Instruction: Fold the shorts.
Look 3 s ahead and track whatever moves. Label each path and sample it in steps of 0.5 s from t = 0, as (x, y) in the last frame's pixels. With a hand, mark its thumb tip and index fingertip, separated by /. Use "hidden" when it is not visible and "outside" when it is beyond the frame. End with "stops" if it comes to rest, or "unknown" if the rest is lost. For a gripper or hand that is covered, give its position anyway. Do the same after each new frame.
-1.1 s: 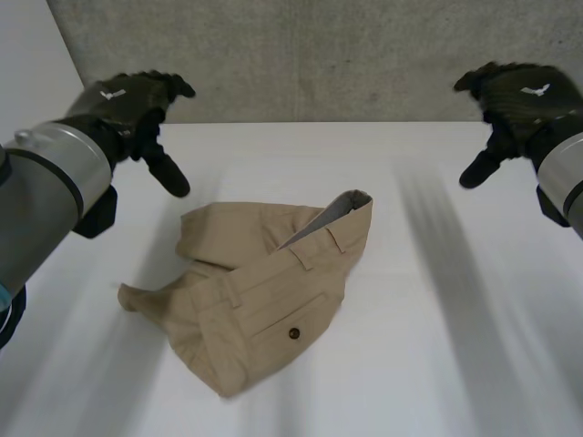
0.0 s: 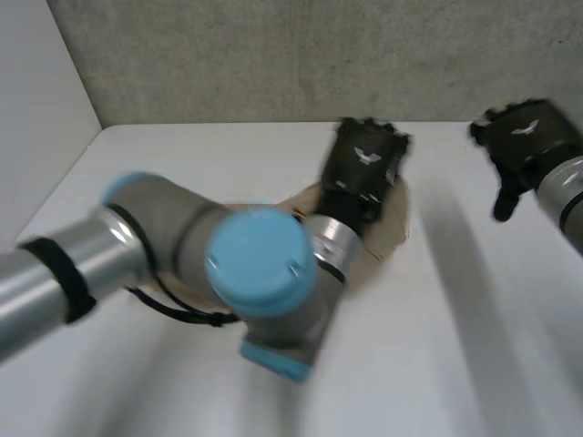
khaki shorts: (282, 249) (313, 273) (313, 273) (313, 271) (295, 173) (311, 208) (321, 229)
left robot hand: (388, 188)/(407, 141) (328, 224)/(365, 116) (157, 290)/(176, 217) (180, 276)/(193, 228) (155, 117)/(160, 94) (187, 229)/(197, 201) (206, 296)/(219, 266)
right robot hand: (500, 217)/(475, 135) (516, 202)/(495, 113) (411, 319)/(369, 244) (401, 287)/(391, 266) (408, 116)/(391, 91) (406, 222)/(387, 197) (404, 286)/(384, 261)

